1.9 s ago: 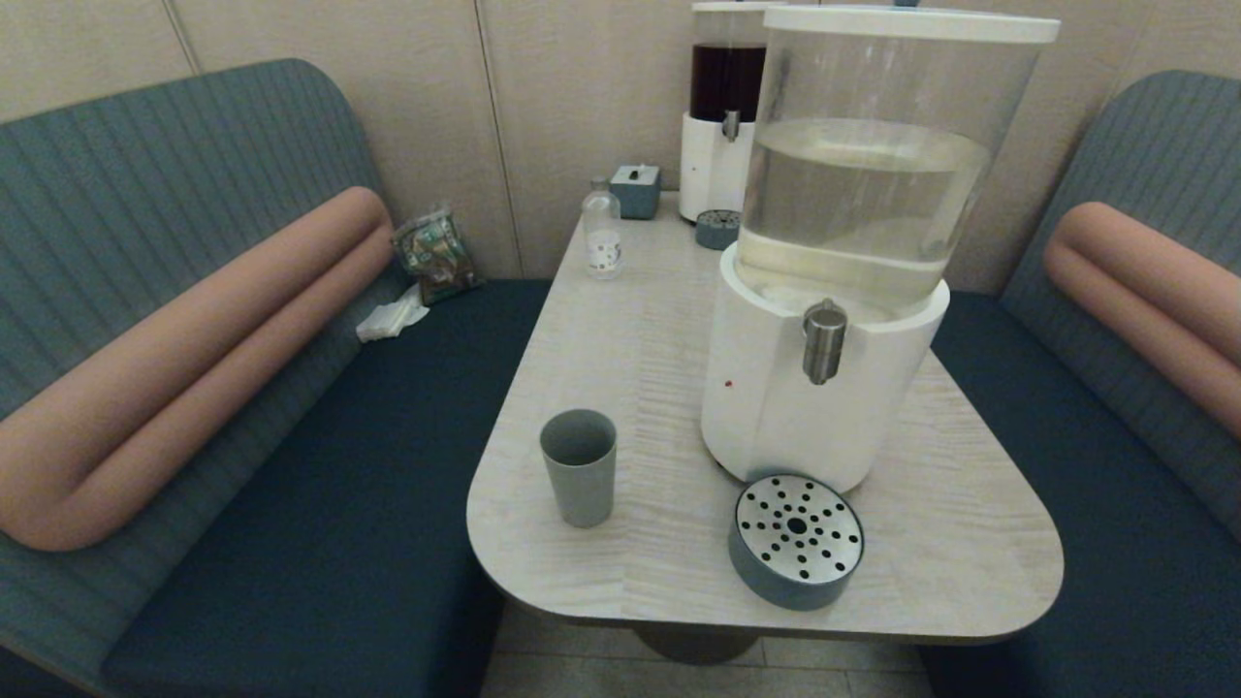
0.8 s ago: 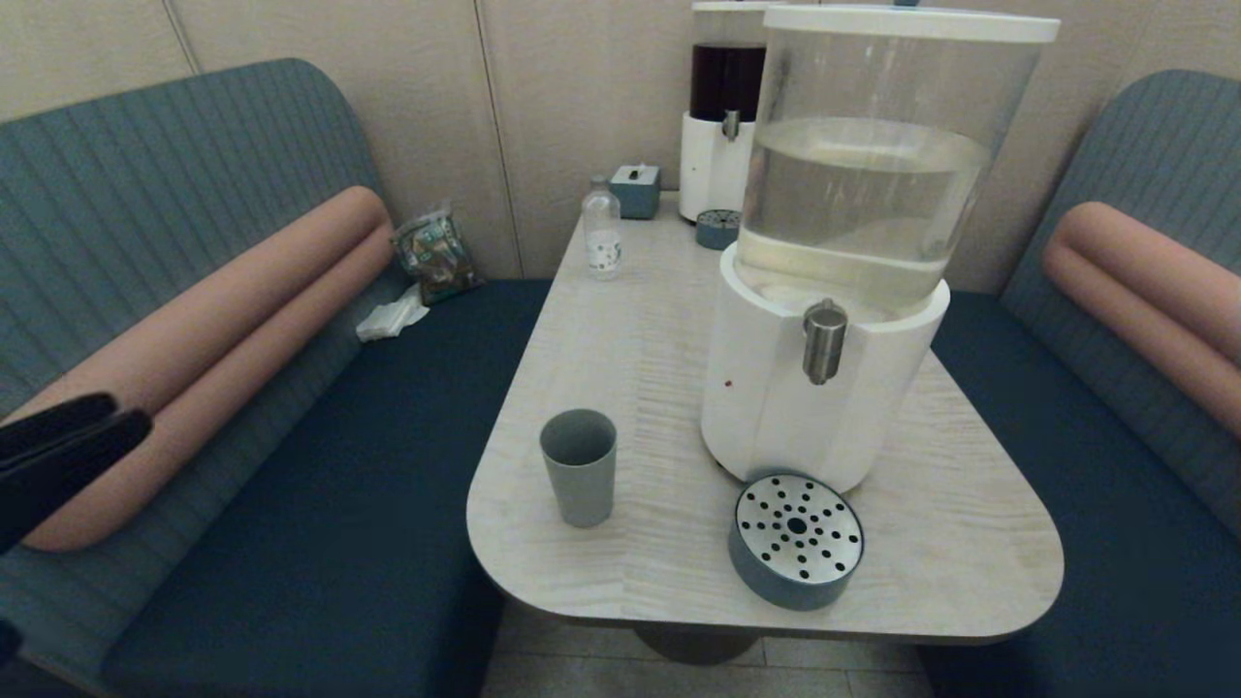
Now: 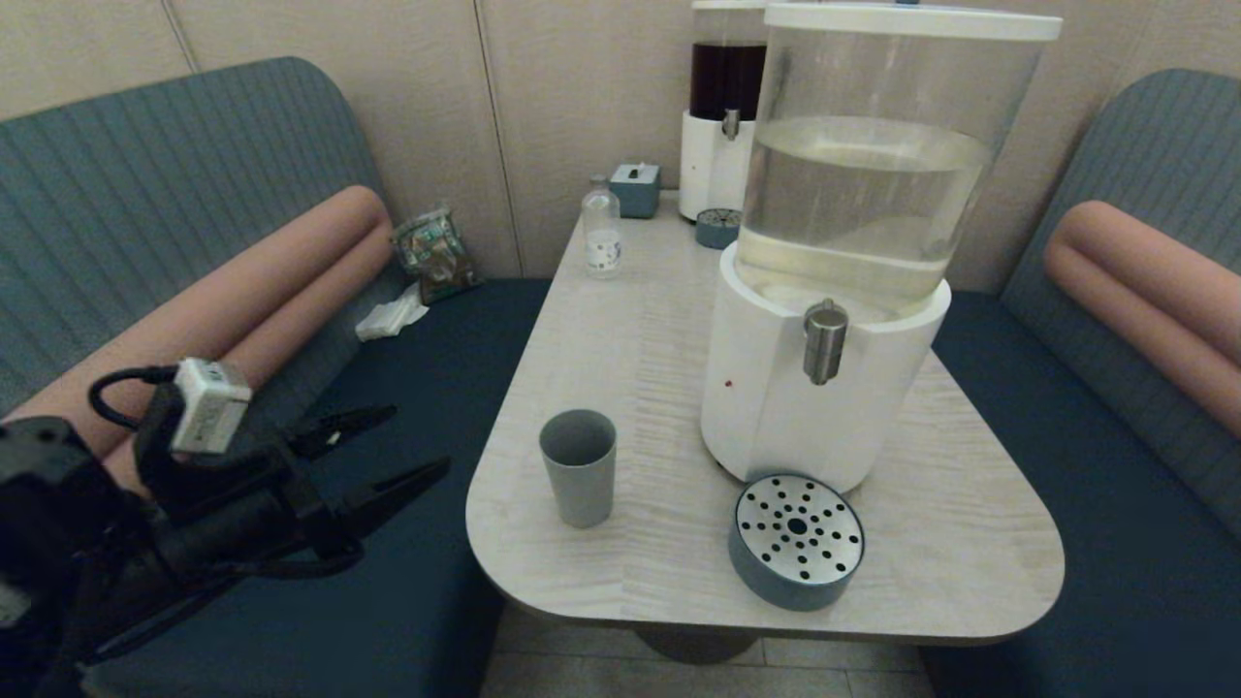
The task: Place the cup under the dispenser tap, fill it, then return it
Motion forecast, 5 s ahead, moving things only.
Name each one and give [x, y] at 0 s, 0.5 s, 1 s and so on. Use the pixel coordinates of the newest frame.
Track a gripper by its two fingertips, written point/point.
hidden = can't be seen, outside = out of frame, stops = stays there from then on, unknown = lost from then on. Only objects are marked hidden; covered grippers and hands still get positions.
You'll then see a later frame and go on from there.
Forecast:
gray cup: [580, 467] [580, 467] [581, 466] [582, 465] [584, 463] [582, 459] [580, 455] [581, 451] [634, 442] [687, 433] [731, 430]
robot's left gripper: [386, 407]/[439, 457] [441, 410]/[484, 460] [466, 434]/[498, 490] [510, 419]/[538, 474] [533, 424]/[560, 480] [563, 429]/[590, 488] [573, 422]/[602, 479] [579, 428]/[598, 463] [573, 417]/[592, 453] [661, 415]/[688, 462] [735, 402]/[767, 449]

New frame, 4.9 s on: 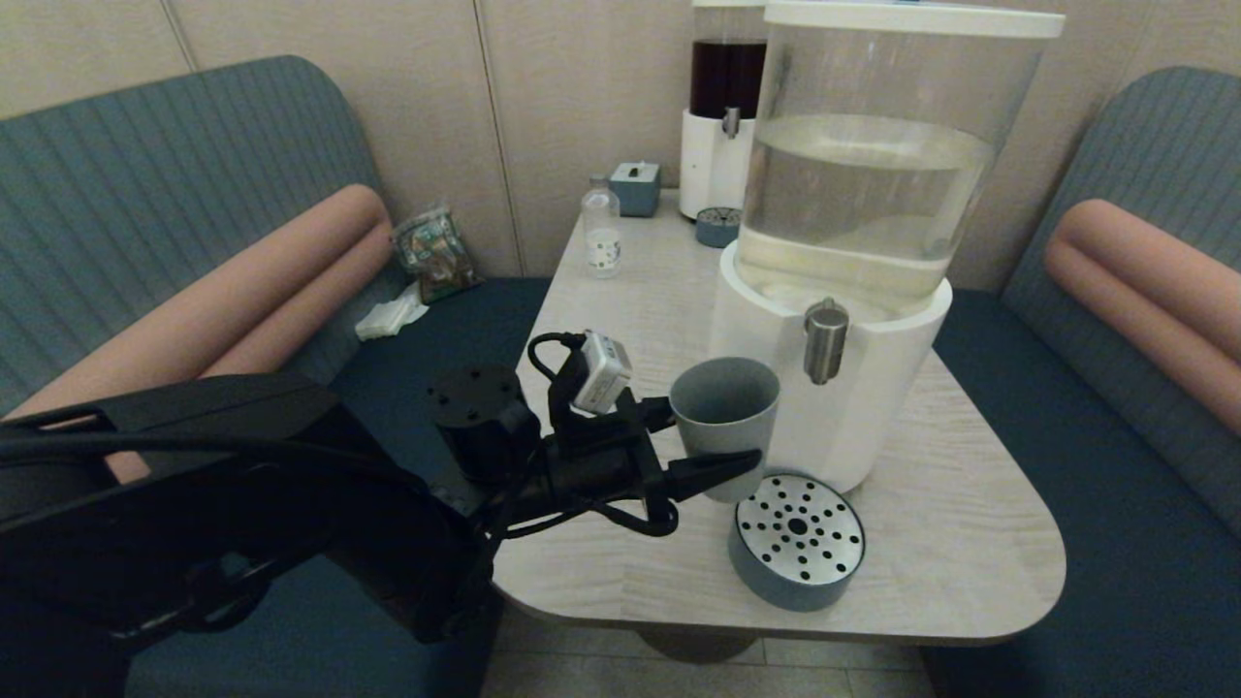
gray cup: [725, 427] [749, 439] [772, 451] [791, 461] [795, 463] [804, 468] stops
robot's left gripper: [720, 401]/[751, 449] [771, 426]/[804, 474] [782, 433]/[815, 478] [782, 436]/[815, 481] [780, 434]/[815, 480] [780, 424]/[830, 491] [752, 458]/[807, 541] [637, 391]/[700, 481] [244, 157]/[255, 159] outside outside

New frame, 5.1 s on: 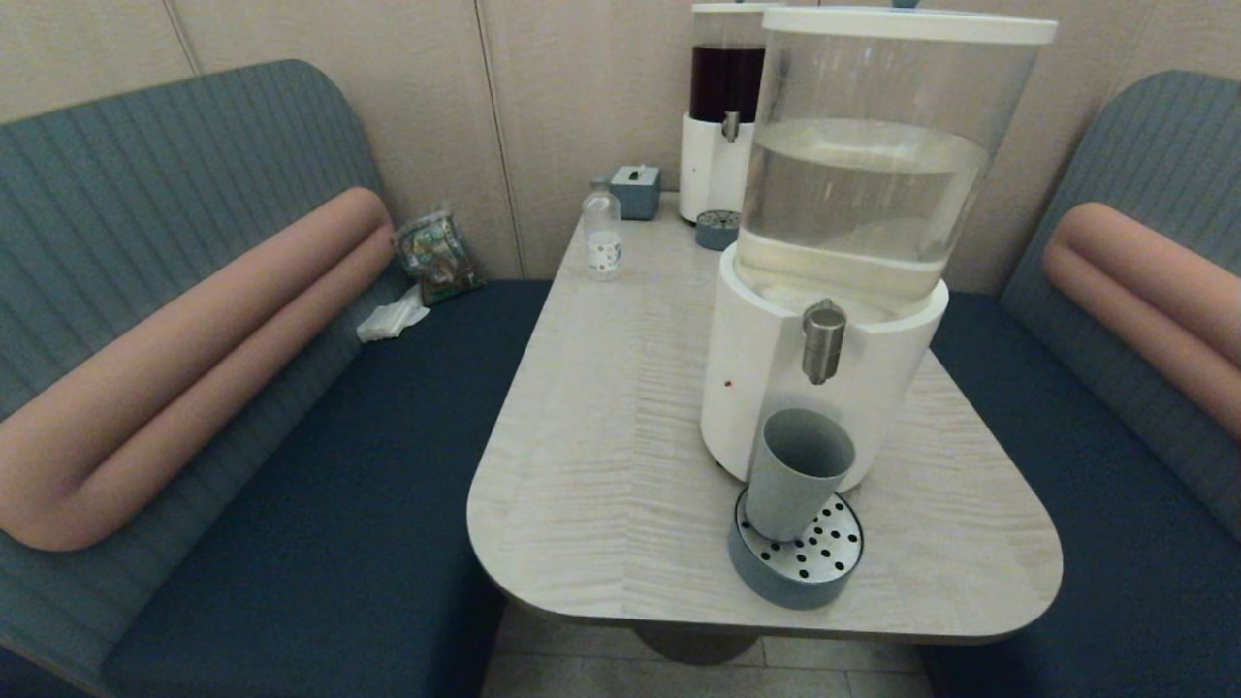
robot's right gripper: outside outside outside outside outside outside [1098, 483]/[1098, 483] [967, 327]/[969, 326] [907, 288]/[910, 287] [884, 290]/[886, 289] [850, 297]/[852, 296]

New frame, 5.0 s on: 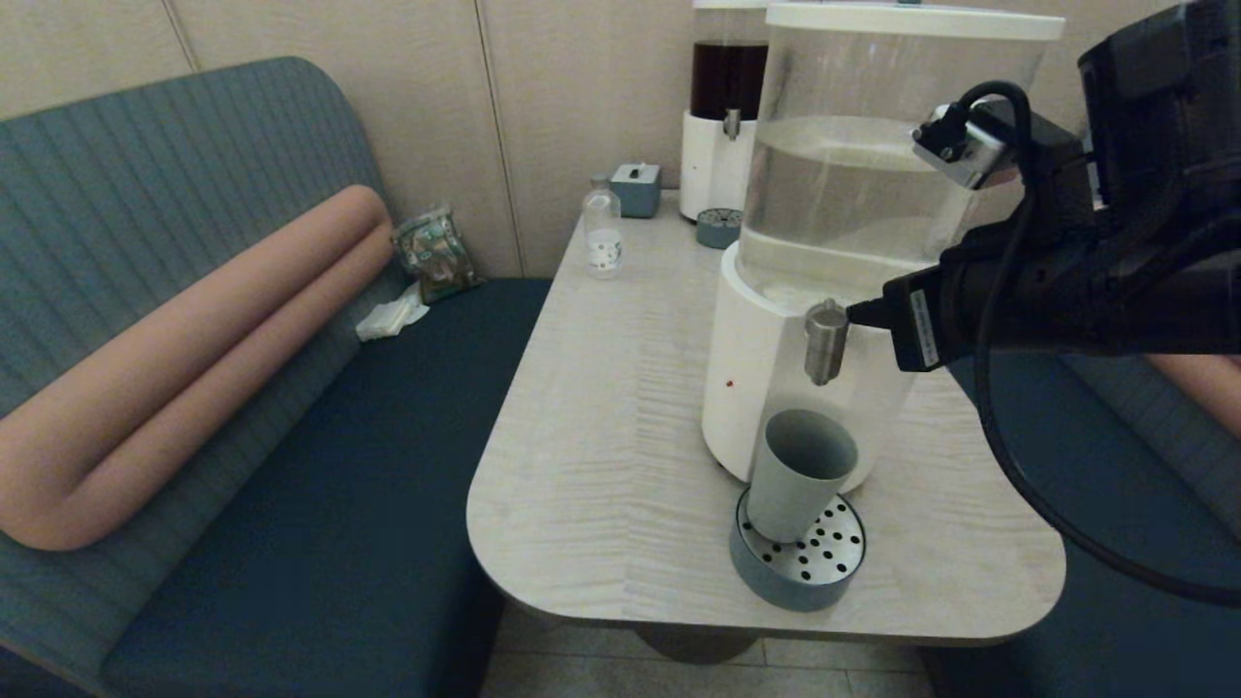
robot's right gripper: [850, 297]/[852, 296] [823, 301]/[825, 301] [810, 309]/[812, 309] [806, 307]/[808, 306] [801, 314]/[803, 313] [811, 307]/[813, 305] [825, 321]/[826, 320] [862, 320]/[864, 319] [903, 249]/[905, 248] [841, 294]/[844, 293] [831, 306]/[834, 305]

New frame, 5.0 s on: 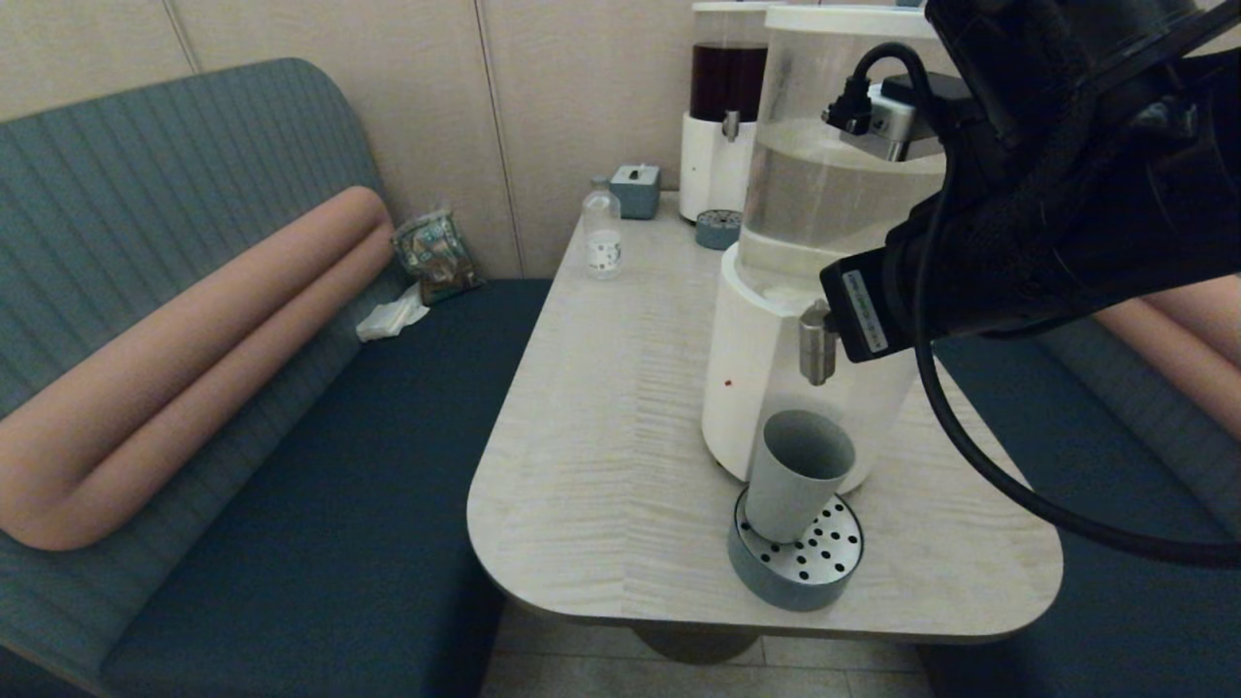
robot's right gripper: [831, 306]/[834, 305] [834, 297]/[837, 296] [835, 289]/[838, 288] [823, 294]/[825, 293] [805, 298]/[807, 297] [787, 289]/[789, 288] [818, 267]/[820, 267] [1023, 217]/[1026, 217] outside stops

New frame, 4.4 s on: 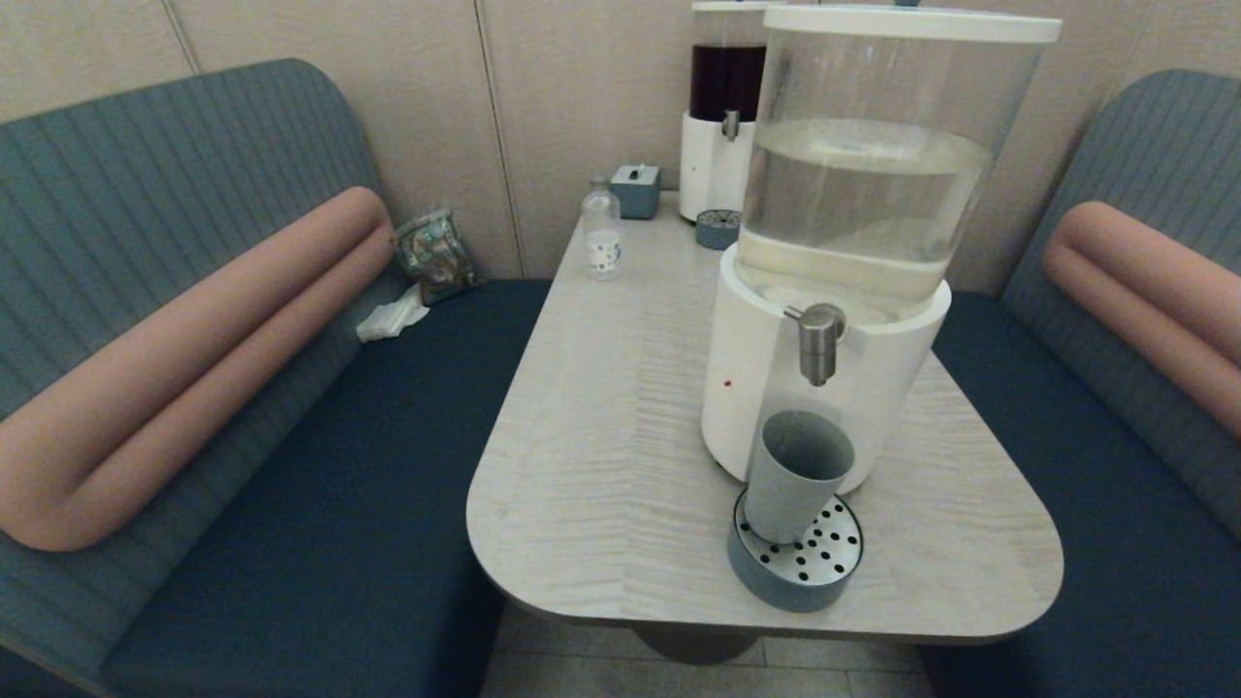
robot's right gripper: outside outside outside [1076, 97]/[1079, 98] [958, 154]/[961, 154] [895, 185]/[898, 185] [830, 244]/[833, 244] [795, 278]/[798, 277] [788, 299]/[791, 298] [759, 314]/[762, 313] [778, 302]/[781, 301]

